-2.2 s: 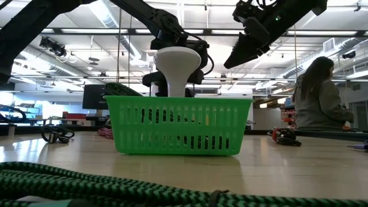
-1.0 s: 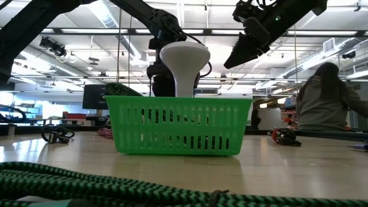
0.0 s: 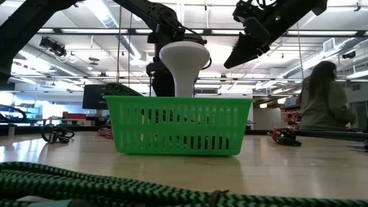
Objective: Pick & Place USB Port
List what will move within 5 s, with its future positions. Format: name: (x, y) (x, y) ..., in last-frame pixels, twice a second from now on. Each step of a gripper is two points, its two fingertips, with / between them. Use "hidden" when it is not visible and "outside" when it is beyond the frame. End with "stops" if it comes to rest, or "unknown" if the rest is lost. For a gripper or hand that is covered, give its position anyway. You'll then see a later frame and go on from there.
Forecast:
red rope bundle: (111, 133) (111, 133) (111, 133) (111, 133) (111, 133) (111, 133) (111, 133) (110, 132) (107, 126) (106, 82) (110, 24)
robot's left gripper: (169, 115)/(167, 114) (159, 116)/(156, 113) (144, 101)/(142, 98) (113, 107)/(110, 104) (102, 123)/(95, 123) (118, 125)/(110, 127) (114, 127)/(106, 129) (118, 131)/(110, 133) (112, 136)/(110, 137) (113, 92)/(112, 91) outside

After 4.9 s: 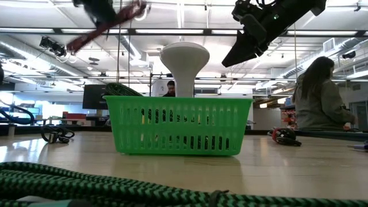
red rope bundle: (107, 26) (123, 12) (164, 39) (168, 68) (171, 82) (175, 92) (180, 103) stops
robot's left gripper: (117, 22)/(117, 21) outside (173, 38)/(172, 38) (167, 75)/(166, 75) (181, 75)/(176, 75) (175, 71)/(166, 75) (139, 32)/(134, 32) (68, 60)/(76, 60) (54, 109)/(66, 107) (61, 126)/(74, 123) (58, 127)/(71, 125)

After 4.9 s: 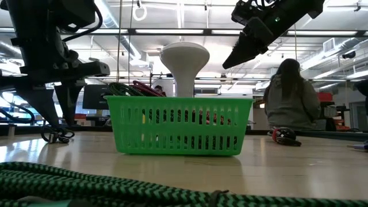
black cable with silver plug: (57, 134) (57, 134) (57, 134) (96, 113) (135, 92) (158, 80) hidden hidden hidden hidden hidden
robot's left gripper: (58, 127)/(71, 125) (53, 127)/(66, 125) (54, 140)/(66, 140) (66, 121)/(67, 121) (129, 84)/(129, 84) (170, 79)/(170, 79) (173, 99)/(173, 99) (175, 99)/(174, 99) (168, 95)/(168, 96) (83, 67)/(86, 64) outside/(7, 43)

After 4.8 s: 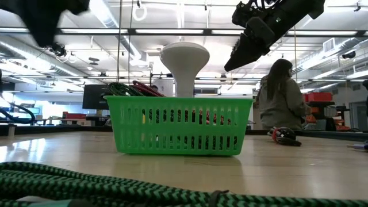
purple rope bundle: hidden hidden hidden hidden hidden hidden hidden hidden (25, 118) (85, 77) (135, 45)
robot's left gripper: (45, 48)/(52, 45) outside outside outside outside outside outside outside outside (49, 29)/(49, 28) (111, 49)/(111, 49)
robot's right gripper: (226, 69)/(226, 70) (225, 68)/(225, 69) (227, 75)/(227, 76) (227, 78)/(227, 78) (226, 73)/(225, 74) stops

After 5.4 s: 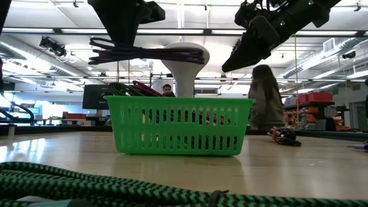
purple rope bundle: (145, 53) (172, 60) (184, 75) (182, 73) (169, 80) (165, 95) (164, 98) stops
robot's left gripper: (124, 55)/(124, 55) (148, 58)/(148, 58) (159, 70)/(159, 70) (155, 69)/(154, 69) (144, 70)/(143, 70) (145, 76)/(139, 75) (144, 19)/(142, 14) outside outside outside outside

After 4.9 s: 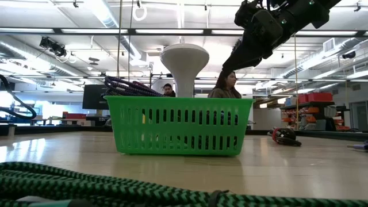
thin black cable bundle: hidden hidden (86, 33) (133, 63) (164, 83) (173, 100) hidden hidden hidden hidden hidden
robot's left gripper: outside outside (89, 35)/(89, 35) (140, 61)/(140, 62) (170, 79)/(170, 79) (172, 105)/(171, 105) (176, 103)/(176, 102) (148, 101)/(149, 102) (150, 90)/(151, 87) (126, 76)/(126, 70) (121, 69)/(118, 63)
robot's right gripper: (224, 68)/(223, 71) (224, 67)/(223, 70) (223, 65)/(222, 69) (221, 61)/(220, 64) (224, 55)/(222, 59) (221, 53)/(220, 57) (221, 54)/(220, 58) (226, 71)/(227, 72) (276, 109)/(279, 107) (272, 118)/(278, 121) (276, 122)/(287, 127)

